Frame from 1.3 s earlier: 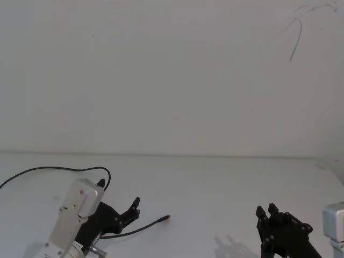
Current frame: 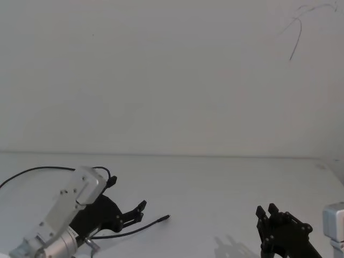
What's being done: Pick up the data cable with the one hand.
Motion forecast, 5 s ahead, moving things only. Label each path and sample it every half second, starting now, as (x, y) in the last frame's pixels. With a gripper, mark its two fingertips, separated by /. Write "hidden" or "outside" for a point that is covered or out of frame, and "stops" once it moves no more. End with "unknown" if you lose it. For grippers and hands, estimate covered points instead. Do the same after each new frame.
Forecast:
black data cable: (89, 199) (89, 199) (89, 199) (89, 199) (88, 200) (87, 201) (86, 199) (88, 197) (90, 199) (90, 205) (90, 207)
black test pen: (268, 247) (268, 247) (268, 247) (268, 247) (268, 247) (268, 247) (268, 247) (268, 247) (268, 247) (265, 243) (249, 224)
left gripper: (115, 177)/(145, 202) (107, 189)/(131, 218) (104, 206)/(120, 238) (115, 214)/(128, 247) (121, 217)/(134, 247) (127, 224)/(134, 241) (129, 230)/(132, 236) (133, 227)/(135, 232) (131, 228)/(132, 234) (124, 237)/(124, 244) (121, 242)/(121, 248)
right gripper: (259, 206)/(271, 204) (259, 206)/(271, 204) (259, 206)/(271, 204) (259, 206)/(271, 204) (259, 206)/(271, 204) (259, 206)/(271, 204) (259, 206)/(271, 204) (259, 206)/(271, 204) (259, 206)/(271, 204) (257, 202)/(269, 199) (244, 183)/(256, 181)

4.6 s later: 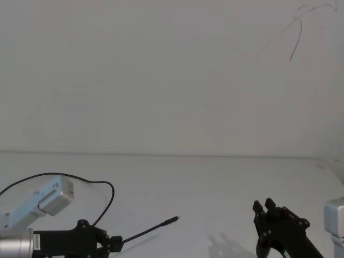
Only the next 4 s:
black test pen: (264, 242) (245, 220) (226, 198) (214, 195) (205, 192) (197, 196) (195, 199) stops
right gripper: (256, 201)/(268, 198) (242, 179)/(253, 177) (227, 157)/(239, 156) (216, 154)/(227, 153) (209, 152)/(219, 151) (199, 156)/(210, 155) (197, 159)/(208, 157) stops

